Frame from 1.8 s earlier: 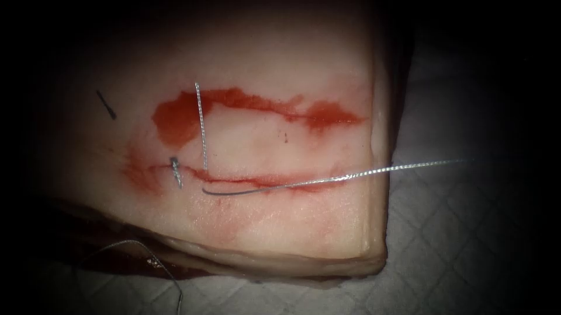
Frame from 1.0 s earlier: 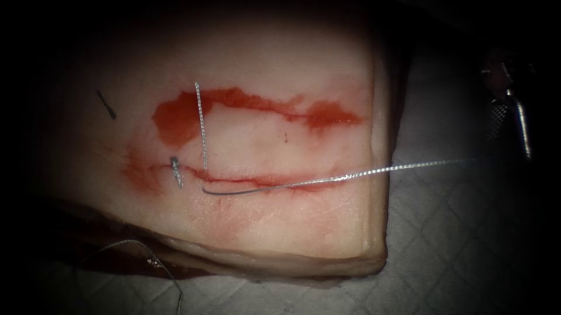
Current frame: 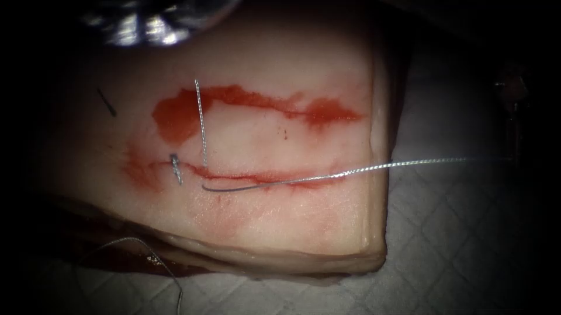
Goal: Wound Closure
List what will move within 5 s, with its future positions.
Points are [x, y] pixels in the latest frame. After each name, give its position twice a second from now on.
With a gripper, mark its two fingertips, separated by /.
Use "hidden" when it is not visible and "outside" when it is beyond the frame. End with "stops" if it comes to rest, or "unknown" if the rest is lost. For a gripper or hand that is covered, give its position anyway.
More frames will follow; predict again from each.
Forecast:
braided suture thread: [305, 175] [297, 145] [236, 140] [202, 138] [205, 137] [192, 127] [181, 120] [180, 123] [169, 136] [185, 123] [201, 110]
left gripper: outside outside outside [216, 15]/[216, 21] [185, 34]/[187, 40] [172, 81]/[174, 87] [174, 123]/[176, 129] [164, 155]/[167, 161] [142, 207]/[146, 215] [176, 131]/[180, 141] [209, 56]/[213, 66]
right gripper: [516, 159]/[510, 157] [471, 83]/[465, 82] [366, 108]/[368, 94] [246, 134]/[252, 116] [134, 160]/[137, 148] [123, 162]/[127, 150] [110, 197]/[116, 135] [108, 184]/[124, 123] [126, 134]/[157, 87] [131, 137]/[159, 98] [137, 140]/[160, 109]

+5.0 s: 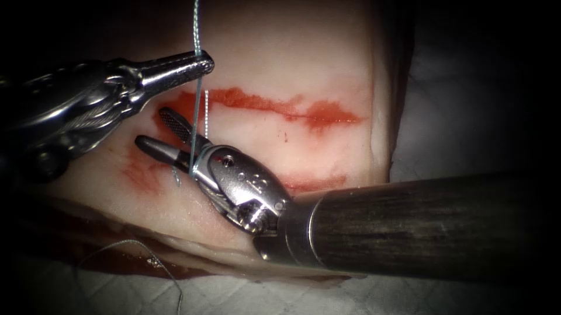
braided suture thread: [201, 110] [199, 115] [197, 120] [194, 122] [191, 122] [193, 120] [191, 120] [190, 120] [194, 121] [198, 116] [197, 115]
left gripper: [209, 56]/[213, 66] [208, 80]/[212, 88] [207, 103]/[210, 110] [197, 135]/[199, 141] [178, 155]/[180, 161] [174, 157]/[177, 164] [172, 156]/[175, 162] [172, 157]/[174, 163] [178, 158]/[181, 164] [183, 156]/[187, 162] [184, 155]/[188, 162]
right gripper: [137, 140]/[160, 109] [131, 147]/[155, 113] [125, 155]/[150, 117] [123, 153]/[148, 111] [131, 145]/[168, 107] [147, 134]/[190, 106] [153, 127]/[197, 108] [159, 120]/[205, 109] [176, 114]/[218, 114] [184, 111]/[226, 111] [186, 111]/[220, 109]

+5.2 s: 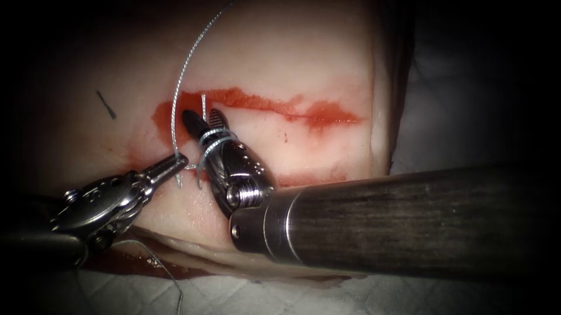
braided suture thread: [196, 116] [189, 121] [192, 122] [196, 122] [202, 118] [204, 121] [209, 121] [207, 126] [205, 130] [187, 138] [187, 133]
left gripper: [183, 156]/[188, 163] [170, 146]/[174, 153] [172, 81]/[174, 87] [173, 30]/[174, 35] outside outside outside outside outside outside outside
right gripper: [185, 111]/[214, 109] [188, 116]/[199, 116] [200, 145]/[208, 142] [209, 170]/[215, 164] [204, 184]/[209, 177] [184, 205]/[189, 197] [178, 205]/[183, 197] [167, 218]/[172, 210] [164, 226]/[169, 217] [155, 255]/[178, 218] [140, 234]/[167, 192]

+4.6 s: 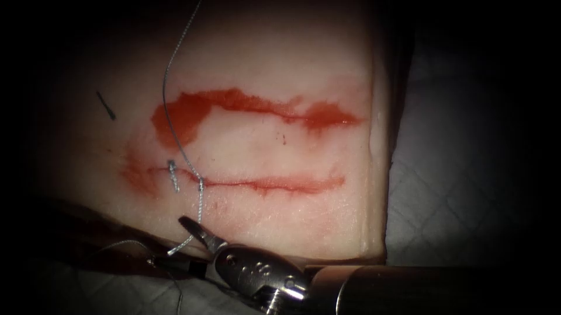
braided suture thread: [182, 140] [189, 131] [195, 122] [195, 118] [185, 121] [186, 118] [197, 117] [202, 122] [206, 127] [202, 126] [208, 126]
left gripper: outside outside outside [187, 55]/[191, 63] [131, 114]/[134, 123] [115, 135]/[118, 142] [153, 119]/[156, 126] [183, 88]/[185, 94] [205, 73]/[205, 79] [209, 70]/[210, 76] [217, 72]/[219, 78]
right gripper: [153, 262]/[181, 218] [136, 227]/[164, 186] [119, 192]/[148, 154] [113, 155]/[144, 120] [124, 125]/[159, 91] [131, 116]/[165, 82] [126, 124]/[157, 86] [122, 154]/[135, 106] [128, 176]/[121, 125] [144, 182]/[133, 150] [173, 202]/[158, 182]

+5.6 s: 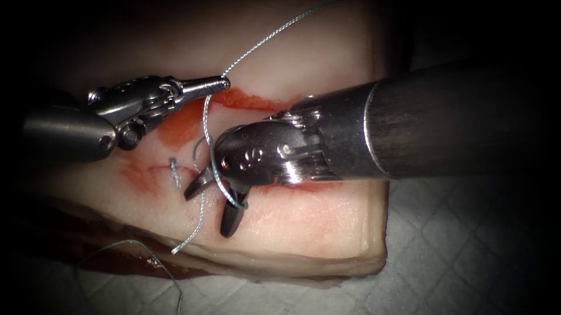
braided suture thread: [221, 131] [217, 136] [213, 136] [214, 136] [216, 127] [213, 131] [206, 149] [195, 169] [185, 181] [183, 185] [186, 187]
left gripper: [228, 79]/[230, 86] [224, 78]/[226, 85] [223, 80]/[224, 87] [222, 79]/[223, 86] [214, 85]/[215, 92] [190, 138]/[191, 146] [157, 221]/[159, 229] [138, 271]/[139, 278] outside outside outside
right gripper: [225, 236]/[186, 198] [219, 249]/[184, 215] [195, 244]/[171, 220] [192, 241]/[184, 231] [191, 222]/[185, 213] [193, 192]/[189, 184] [202, 164]/[198, 156] [207, 146]/[203, 139] [208, 144]/[204, 136] [210, 142]/[207, 134] [215, 141]/[212, 133]

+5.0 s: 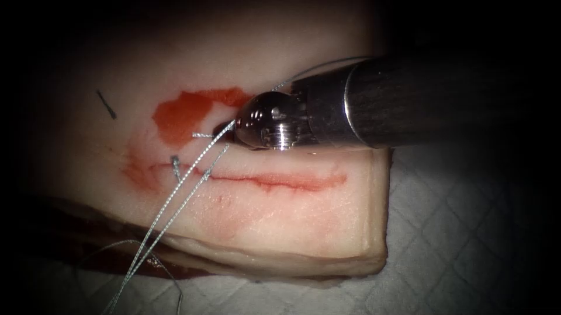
braided suture thread: [186, 187] [184, 186] [167, 151] [160, 147] [204, 124] [205, 124] [194, 129] [190, 126] [191, 122] [194, 117] [202, 116]
left gripper: outside outside outside [139, 38]/[138, 46] outside outside [174, 113]/[175, 118] [142, 163]/[144, 170] [132, 156]/[136, 165] [130, 160]/[133, 170] [136, 178]/[139, 188]
right gripper: [215, 141]/[212, 133] [218, 134]/[216, 126] [205, 132]/[206, 91] [173, 166]/[178, 114] [153, 178]/[161, 125] [137, 183]/[147, 128] [123, 178]/[138, 122] [129, 128]/[159, 82] [154, 103]/[199, 71] [167, 106]/[212, 82] [172, 104]/[218, 88]

